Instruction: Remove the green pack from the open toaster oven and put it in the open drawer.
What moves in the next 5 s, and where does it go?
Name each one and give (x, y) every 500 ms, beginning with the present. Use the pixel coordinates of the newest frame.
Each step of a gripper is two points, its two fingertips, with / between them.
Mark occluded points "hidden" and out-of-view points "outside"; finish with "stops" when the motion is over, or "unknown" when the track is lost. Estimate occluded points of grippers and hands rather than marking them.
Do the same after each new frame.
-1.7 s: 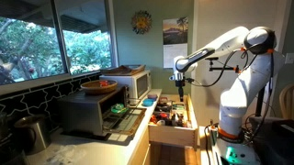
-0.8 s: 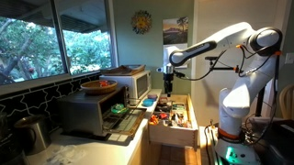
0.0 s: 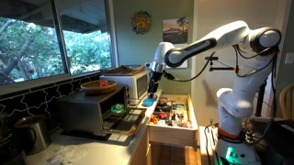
green pack: (119, 109) (119, 109) (119, 109) (119, 109) (119, 109) (119, 109) (119, 109) (119, 109) (119, 109) (120, 109) (136, 106)
gripper: (149, 93)/(151, 97) (149, 92)/(151, 97) (148, 92)/(150, 97) (140, 95)/(141, 100) (130, 98)/(130, 104) (125, 101)/(123, 106) (121, 102)/(120, 108) (119, 102)/(117, 109) (118, 104)/(117, 109) (121, 104)/(120, 109) (136, 104)/(136, 107)

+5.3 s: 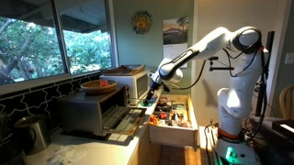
green pack: (146, 104) (161, 103) (172, 107) (174, 109) (170, 113) (167, 117) (163, 119) (159, 119) (156, 120) stops
gripper: (146, 100)/(145, 103) (163, 99)/(161, 102) (176, 105)/(172, 108) (177, 107)/(173, 110) (176, 111)/(171, 114) (178, 116)/(172, 119) (174, 119)/(168, 121) (171, 119)/(166, 121) (168, 118)/(163, 121) (166, 120)/(161, 122) (169, 117)/(162, 120)

